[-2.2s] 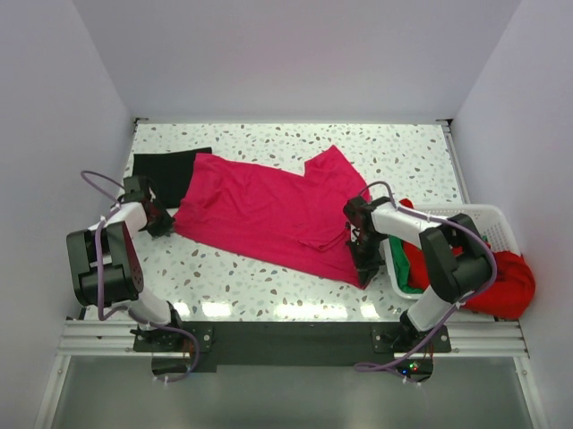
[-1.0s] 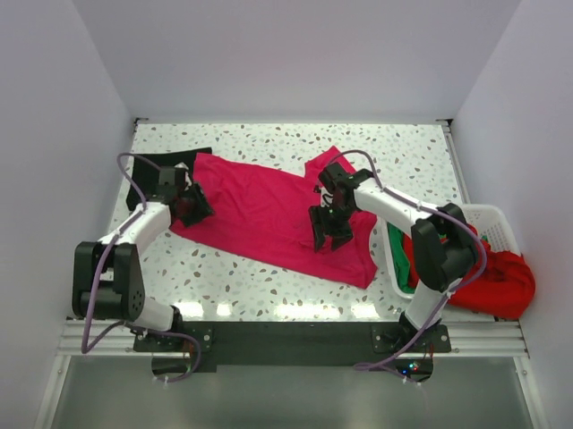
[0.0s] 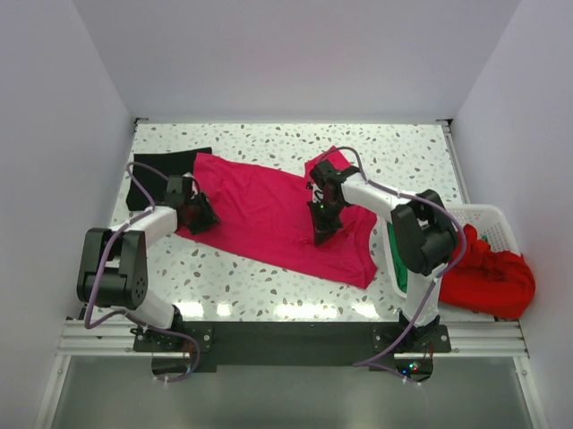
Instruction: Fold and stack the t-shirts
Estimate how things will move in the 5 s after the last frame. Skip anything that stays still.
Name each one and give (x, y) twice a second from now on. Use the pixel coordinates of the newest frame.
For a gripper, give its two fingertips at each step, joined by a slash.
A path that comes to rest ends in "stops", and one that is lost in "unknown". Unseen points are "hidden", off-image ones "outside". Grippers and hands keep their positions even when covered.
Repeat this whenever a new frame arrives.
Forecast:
pink t-shirt: (281, 216) (281, 216) (281, 216) (281, 216) (281, 217) (281, 226) (282, 234) stops
robot's left gripper: (209, 228)/(220, 222) (209, 228)/(220, 222) (209, 228)/(220, 222) (204, 232)/(216, 225) (213, 224)/(224, 218) (205, 240)/(217, 233) (199, 251)/(213, 242) (193, 181)/(208, 171) (203, 176)/(217, 168) stops
robot's right gripper: (317, 244)/(317, 244) (311, 231)/(312, 231) (302, 221)/(314, 219) (307, 217)/(325, 214) (317, 252)/(335, 249) (322, 266)/(339, 265) (321, 270)/(339, 269) (315, 185)/(334, 185) (328, 162)/(345, 162) (332, 164)/(346, 164) (332, 164)/(338, 164)

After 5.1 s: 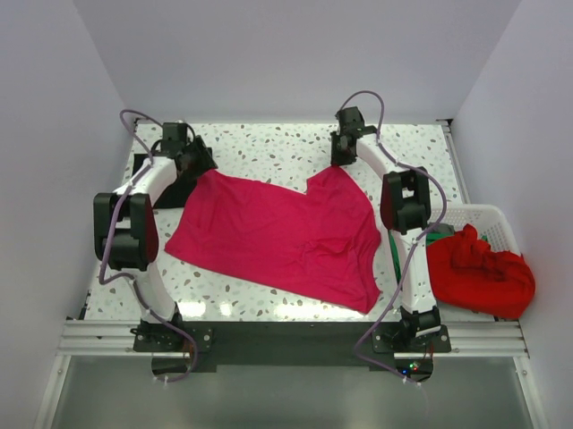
pink t-shirt: (282, 239) (282, 239) (282, 239) (282, 238) (282, 237) (282, 239) (280, 244) (279, 249) stops
robot's left gripper: (202, 174)/(216, 166) (194, 171)/(206, 165) (199, 171)/(204, 169) (206, 166)/(206, 166) (204, 161)/(204, 161) (200, 172)/(200, 172) (193, 178)/(193, 178) (191, 184)/(191, 184) (184, 191)/(184, 191) (168, 198)/(182, 191) (181, 207)/(195, 197)
robot's right gripper: (333, 164)/(337, 164) (338, 164)/(339, 164) (339, 164)/(339, 164) (340, 166)/(340, 166) (344, 153)/(344, 154) (350, 175)/(350, 175) (346, 202)/(346, 202) (355, 225)/(355, 225) (352, 262)/(352, 262) (347, 277)/(364, 277) (323, 258)/(337, 257)

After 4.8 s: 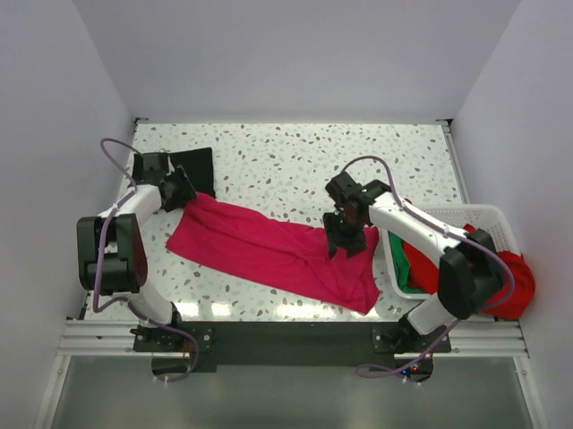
pink t-shirt: (278, 253) (278, 253) (278, 253) (278, 253) (276, 255) (276, 256) (276, 256) (276, 254) (276, 250) (269, 230) (267, 225)
robot's left gripper: (181, 204)/(196, 196) (187, 207)/(197, 200) (192, 208)/(193, 208) (190, 214)/(190, 214) (183, 219)/(183, 219) (172, 216)/(181, 211) (197, 200)/(207, 195) (192, 223)/(201, 216) (181, 238)/(191, 229) (171, 230)/(185, 219) (197, 221)/(212, 215)
robot's right gripper: (330, 258)/(346, 257) (316, 256)/(328, 255) (317, 259)/(319, 258) (310, 257)/(310, 257) (300, 275)/(303, 274) (292, 255)/(308, 251) (334, 238)/(353, 239) (348, 254)/(367, 256) (344, 235)/(363, 236) (325, 185)/(342, 187) (319, 154)/(337, 158)

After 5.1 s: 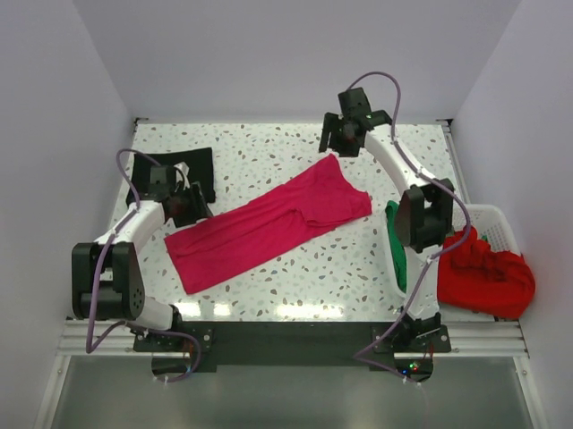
pink t-shirt: (267, 225) (267, 225) (270, 224) (276, 221) (288, 222) (301, 222) stops
robot's left gripper: (197, 221)/(212, 215) (196, 244)/(212, 238) (205, 252)/(219, 244) (228, 272)/(241, 264) (258, 282)/(273, 277) (294, 283)/(310, 283) (306, 288)/(322, 289) (291, 287)/(310, 286) (261, 289)/(281, 287) (258, 291)/(276, 291) (253, 305)/(268, 305)
robot's right gripper: (321, 151)/(339, 155) (324, 200)/(342, 205) (323, 196)/(341, 200) (320, 167)/(335, 174) (314, 155)/(328, 163) (313, 153)/(328, 160) (314, 154)/(329, 160) (319, 169)/(336, 173) (324, 174)/(343, 178) (326, 261)/(345, 263) (325, 295)/(341, 298)

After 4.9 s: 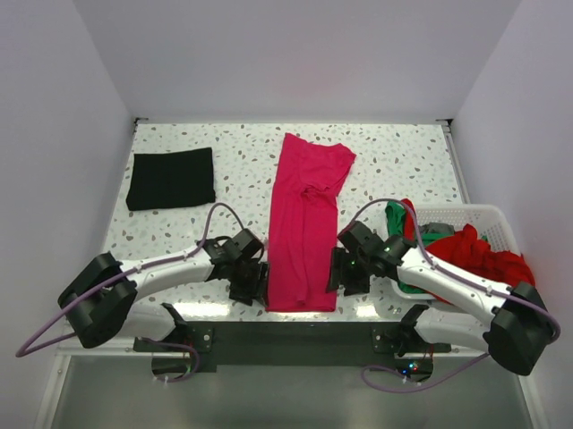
pink t-shirt: (305, 223) (305, 223) (305, 223) (306, 227) (306, 229) (307, 225) (310, 213) (312, 205) (312, 200) stops
robot's left gripper: (253, 304)/(268, 304) (259, 306)/(273, 306) (265, 306)/(271, 306) (267, 305)/(267, 305) (258, 304)/(258, 304) (264, 292)/(264, 292) (275, 261)/(275, 261) (288, 228)/(288, 228) (283, 207)/(283, 207) (280, 193)/(282, 193) (270, 204)/(282, 201)
robot's right gripper: (327, 291)/(343, 294) (322, 303)/(336, 306) (325, 307)/(331, 308) (327, 312)/(327, 312) (324, 322)/(324, 322) (322, 303)/(322, 303) (335, 272)/(335, 272) (334, 233)/(334, 233) (340, 215)/(340, 215) (337, 200)/(338, 200) (327, 186)/(343, 190)

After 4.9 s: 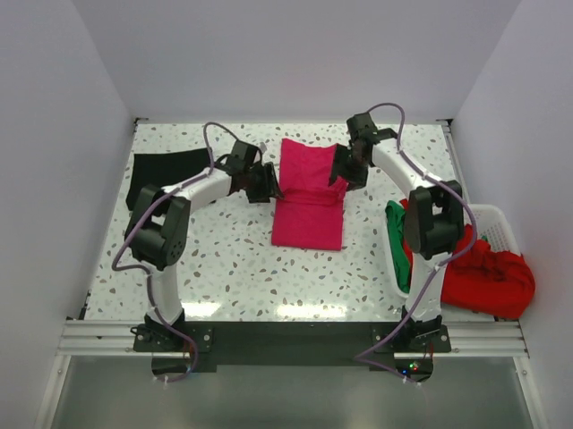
robot's left gripper: (271, 200)/(283, 197) (290, 219)/(303, 220) (288, 235)/(300, 237) (284, 240)/(296, 242) (278, 227)/(292, 229) (257, 238)/(270, 237) (258, 241)/(271, 240) (262, 251)/(269, 250) (266, 251)/(273, 251) stops
robot's right gripper: (329, 185)/(345, 190) (301, 207)/(316, 210) (303, 196)/(318, 198) (311, 162)/(326, 167) (327, 200)/(343, 204) (328, 252)/(338, 254) (331, 256)/(336, 257) (331, 256)/(334, 257) (331, 256)/(334, 257) (332, 256)/(333, 257) (336, 257)/(336, 257)

